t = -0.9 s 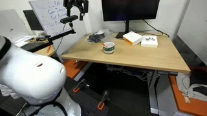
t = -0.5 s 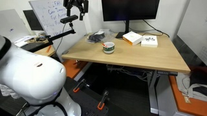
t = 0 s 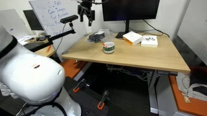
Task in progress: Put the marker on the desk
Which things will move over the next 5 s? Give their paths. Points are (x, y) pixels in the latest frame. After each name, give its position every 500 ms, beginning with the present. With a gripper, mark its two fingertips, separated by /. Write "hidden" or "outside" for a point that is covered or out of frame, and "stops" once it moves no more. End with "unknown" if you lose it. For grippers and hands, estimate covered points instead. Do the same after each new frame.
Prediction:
orange marker: (107, 47) (107, 47) (107, 47) (107, 47) (107, 47) (107, 48) (107, 47) (107, 45) (112, 41) (120, 39) (126, 47)
gripper: (90, 26)/(82, 22) (103, 39)/(99, 34) (106, 43)/(105, 39) (106, 47)/(106, 44) (106, 48)/(106, 44) (105, 45)/(105, 43) (106, 47)/(106, 45) (106, 46)/(106, 45) (105, 36)/(105, 35) (118, 40)/(118, 39) (124, 46)/(124, 46)

